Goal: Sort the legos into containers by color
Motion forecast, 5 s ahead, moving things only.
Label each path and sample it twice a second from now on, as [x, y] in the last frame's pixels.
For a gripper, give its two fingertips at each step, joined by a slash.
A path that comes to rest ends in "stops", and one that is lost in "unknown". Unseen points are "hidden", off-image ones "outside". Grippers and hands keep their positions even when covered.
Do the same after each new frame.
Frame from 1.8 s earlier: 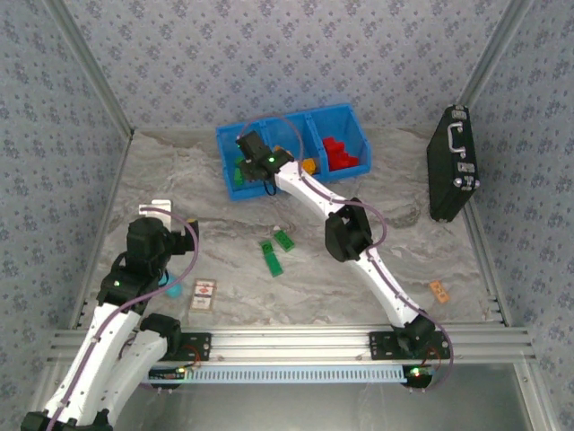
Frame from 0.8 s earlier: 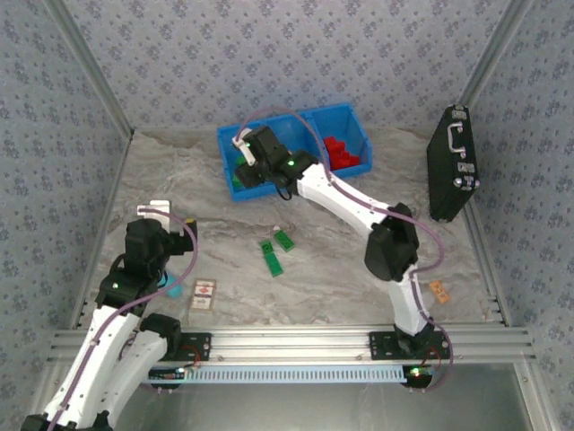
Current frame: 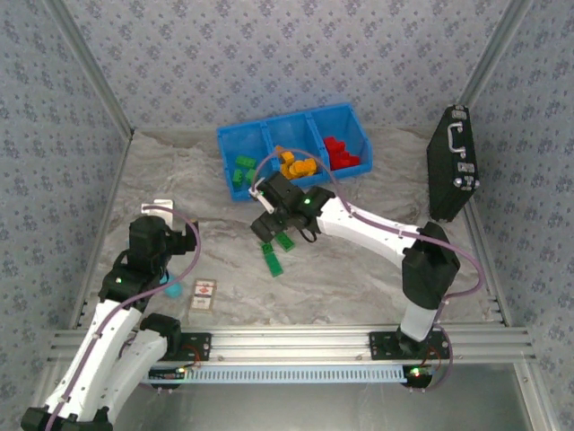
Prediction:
robot's right gripper: [262, 226]/[286, 203] [269, 239]/[294, 218] [275, 244]/[298, 227] [283, 245]/[296, 236] [279, 234]/[288, 227] [263, 195]/[271, 189] [259, 174]/[267, 168] [249, 173]/[257, 167] [246, 173]/[257, 166] [238, 177]/[252, 166] [238, 206]/[259, 194]

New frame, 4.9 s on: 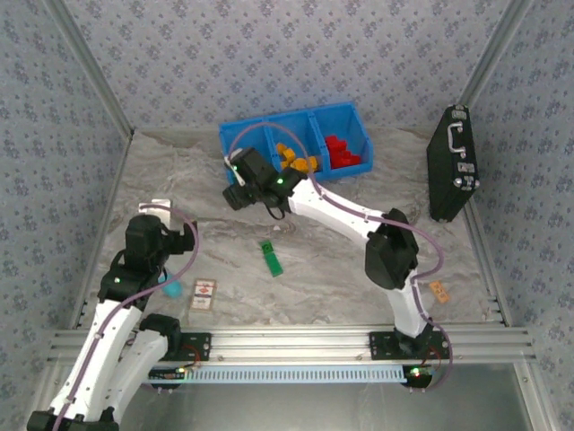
small green lego brick: [266, 247] hidden hidden hidden hidden [270, 238] [266, 218] [263, 188] hidden hidden hidden
robot's right gripper: [233, 194]/[253, 181] [260, 243]/[283, 234] [260, 252]/[284, 243] [263, 253]/[285, 243] [262, 244]/[277, 236] [262, 235]/[272, 231] [262, 217]/[270, 213] [257, 182]/[265, 178] [254, 162]/[263, 159] [247, 157]/[256, 153] [244, 164]/[257, 156]

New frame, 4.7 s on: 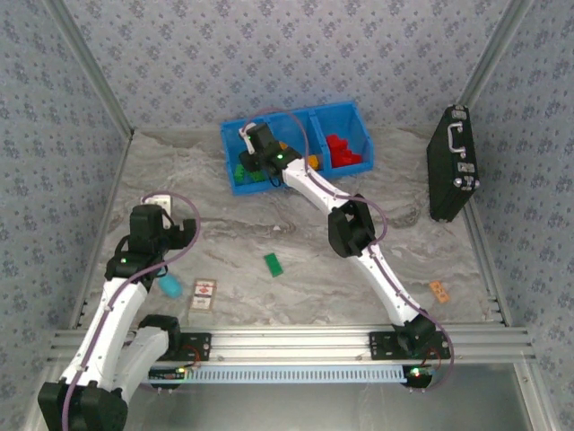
robot's right gripper: [246, 157]/[257, 152] [246, 171]/[259, 163] [237, 177]/[253, 164] [262, 227]/[282, 214] [263, 257]/[289, 245] [265, 264]/[288, 254] [265, 268]/[283, 259] [268, 268]/[283, 261] [273, 265]/[283, 260] [271, 241]/[280, 237] [262, 194]/[271, 190]

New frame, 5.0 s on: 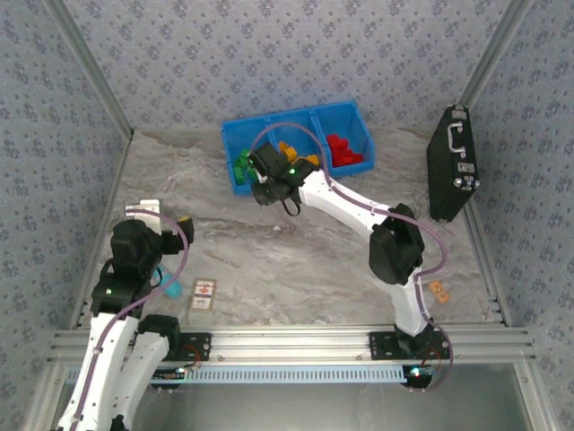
robot's left gripper: [148, 221]/[185, 219] [150, 221]/[187, 219] [153, 220]/[189, 219] [155, 221]/[191, 220] [156, 221]/[191, 220] [153, 219]/[189, 218] [154, 212]/[190, 210] [142, 213]/[175, 202] [162, 213]/[194, 211] [160, 206]/[190, 203] [162, 207]/[192, 204]
robot's right gripper: [262, 193]/[271, 189] [250, 162]/[260, 158] [244, 146]/[254, 143] [252, 145]/[262, 143] [250, 148]/[261, 146] [271, 170]/[288, 161] [338, 185]/[370, 174] [368, 205]/[404, 202] [371, 197]/[407, 196] [386, 205]/[420, 208] [380, 209]/[410, 210]

